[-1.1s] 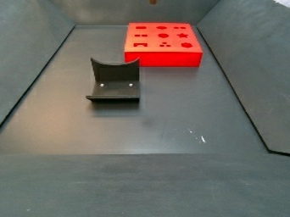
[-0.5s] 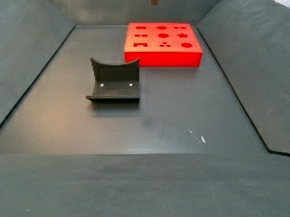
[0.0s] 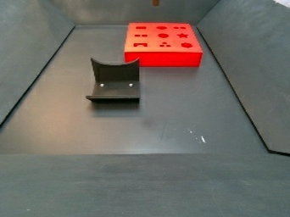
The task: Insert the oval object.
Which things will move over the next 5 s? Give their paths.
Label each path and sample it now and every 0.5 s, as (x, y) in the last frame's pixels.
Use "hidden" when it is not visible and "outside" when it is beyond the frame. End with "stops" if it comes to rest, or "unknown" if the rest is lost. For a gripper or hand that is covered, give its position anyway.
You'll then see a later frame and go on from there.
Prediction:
brown oval peg: (156, 3) (157, 3) (157, 3) (157, 4) (157, 5) (157, 6) (162, 7) (161, 9) (162, 12) (163, 13) (163, 14)

